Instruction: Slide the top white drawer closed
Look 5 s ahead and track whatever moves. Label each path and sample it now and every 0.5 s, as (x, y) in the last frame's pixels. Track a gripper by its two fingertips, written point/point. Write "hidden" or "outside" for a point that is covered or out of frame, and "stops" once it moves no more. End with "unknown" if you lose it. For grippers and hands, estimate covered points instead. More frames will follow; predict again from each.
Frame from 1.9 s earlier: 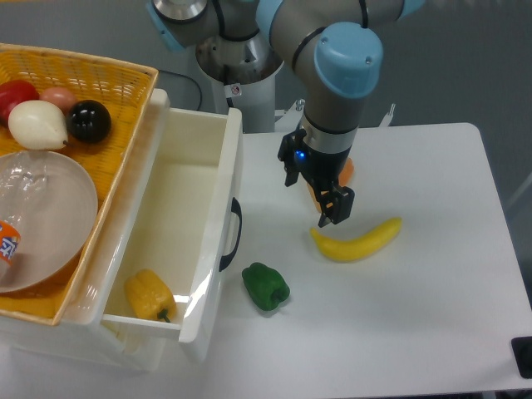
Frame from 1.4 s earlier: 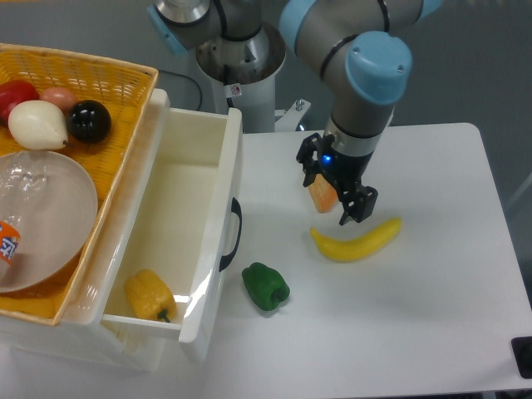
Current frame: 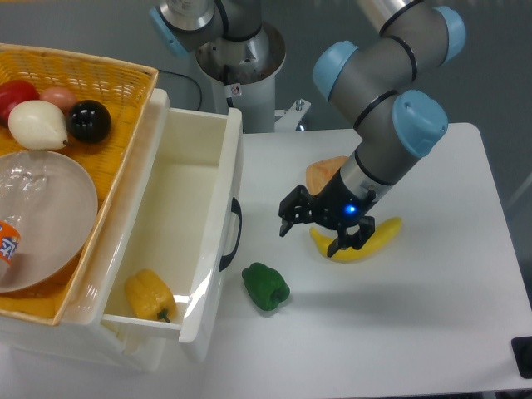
gripper: (325, 254)/(281, 235) (316, 273)/(273, 254) (296, 277)/(252, 257) (295, 275)/(252, 256) (309, 273)/(266, 254) (294, 267)/(273, 259) (258, 267)/(246, 261) (240, 262)/(240, 262) (240, 259)/(240, 259) (235, 255)/(235, 255) (227, 245)/(227, 245)

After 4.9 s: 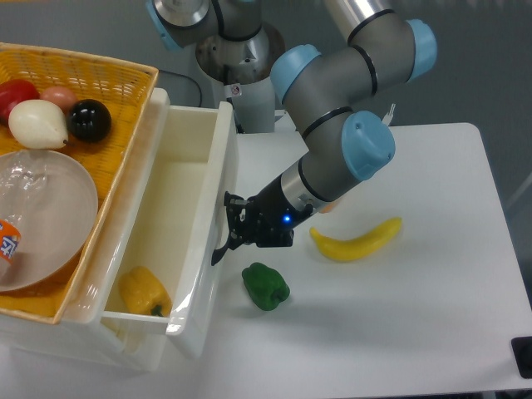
white drawer with black handle: (169, 226) (160, 224) (159, 224) (162, 226) (162, 226) (158, 226) (150, 224) (141, 223) (131, 223) (123, 222) (118, 221)
yellow bell pepper: (145, 293) (137, 291) (135, 290) (137, 292) (137, 292) (133, 291) (125, 290) (116, 289) (105, 287) (97, 287) (92, 286)
gripper: (227, 245)/(227, 245) (220, 242)/(218, 241) (222, 243)/(220, 242) (234, 244)/(232, 243) (231, 242)/(229, 241) (223, 240)/(221, 239) (214, 239)/(212, 238) (206, 235)/(205, 234) (194, 234)/(193, 233) (187, 234)/(185, 233) (181, 235)/(178, 233)

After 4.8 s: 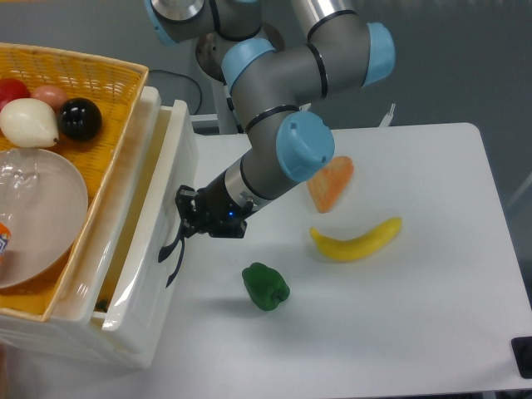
gripper: (185, 235)/(183, 233) (181, 235)/(177, 234) (205, 241)/(201, 239) (248, 231)/(244, 229) (218, 235)/(214, 233) (206, 236)/(203, 234) (192, 237)/(189, 235) (184, 237)/(181, 235) (177, 237)/(173, 235) stops

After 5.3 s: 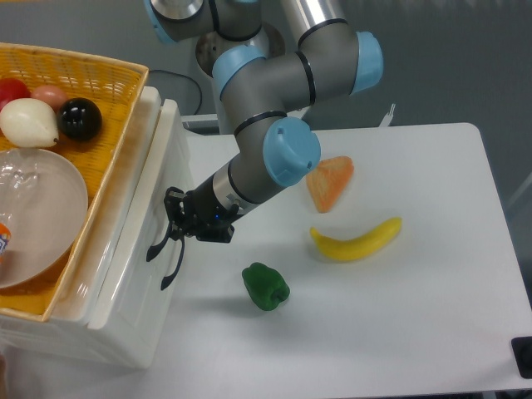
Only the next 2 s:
gripper: (172, 238)/(168, 236) (170, 238)/(166, 235) (170, 238)/(166, 235) (173, 240)/(166, 236) (231, 248)/(214, 238)

